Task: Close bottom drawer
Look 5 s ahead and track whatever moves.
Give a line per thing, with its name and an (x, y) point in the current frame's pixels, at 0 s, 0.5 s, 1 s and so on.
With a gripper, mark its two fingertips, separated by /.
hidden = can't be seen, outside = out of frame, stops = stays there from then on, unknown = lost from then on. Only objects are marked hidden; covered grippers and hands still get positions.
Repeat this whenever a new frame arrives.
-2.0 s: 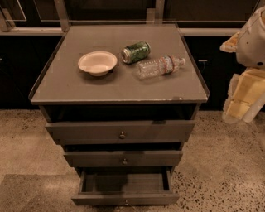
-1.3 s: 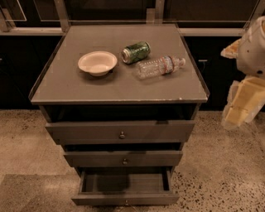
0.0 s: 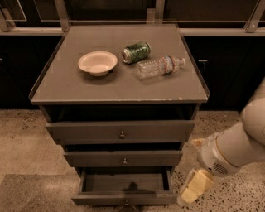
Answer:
robot gripper: (181, 202)/(190, 143) (178, 201)/(190, 151) (175, 199)/(185, 160) (173, 197)/(180, 169) (174, 194)/(178, 181) (173, 196)/(175, 191) (170, 205)/(172, 199) (169, 206)/(171, 201) (169, 206)/(171, 202) (164, 204)/(166, 201) (163, 203)/(165, 200)

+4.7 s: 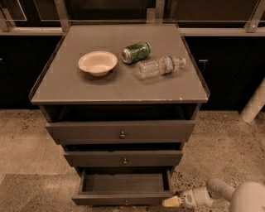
gray bottom drawer: (125, 188) (125, 188) (125, 187) (125, 186) (125, 185) (125, 183) (125, 181) (125, 180) (125, 178) (125, 175) (125, 172)
robot gripper: (163, 204)/(165, 200) (162, 203)/(164, 200) (162, 202)/(164, 199) (161, 202)/(163, 199) (159, 200)/(161, 197) (158, 197)/(160, 194) (157, 194)/(159, 192) (155, 193)/(157, 191) (152, 191)/(154, 189) (149, 188)/(151, 186) (147, 183)/(149, 181)

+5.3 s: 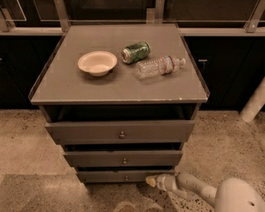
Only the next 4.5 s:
robot gripper: (146, 180)/(148, 178) (146, 180)/(148, 178) (151, 180)/(153, 178) (159, 180)/(161, 178) (166, 181)/(169, 179) (170, 185)/(172, 183) (173, 187)/(175, 185) (173, 187)/(175, 185) (173, 187)/(175, 185) (168, 187)/(171, 184)

